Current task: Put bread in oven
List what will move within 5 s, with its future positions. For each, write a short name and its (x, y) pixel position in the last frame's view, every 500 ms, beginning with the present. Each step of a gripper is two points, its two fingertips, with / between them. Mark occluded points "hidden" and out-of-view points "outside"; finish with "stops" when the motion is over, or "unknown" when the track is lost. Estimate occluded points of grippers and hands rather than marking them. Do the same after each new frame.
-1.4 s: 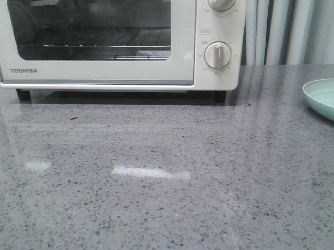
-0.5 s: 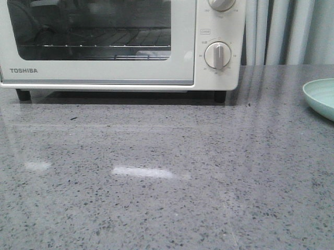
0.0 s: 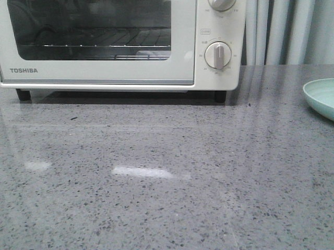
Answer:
oven door with glass window: (97, 40) (97, 40) (97, 40) (97, 40) (97, 40) (97, 40) (98, 40) (99, 57) (94, 115) stops

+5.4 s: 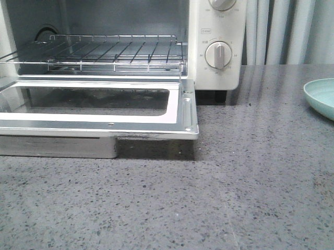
golden croissant bread: hidden hidden (207, 24) (97, 30) (97, 23) (100, 31) (103, 40) stops
right gripper: outside outside outside (92, 34)/(137, 51) (90, 30)/(132, 35) (100, 43)/(138, 27) (110, 55)/(145, 18) (51, 43)/(68, 11) (56, 41)/(59, 13) (102, 30)/(109, 11) (209, 21)/(224, 6)

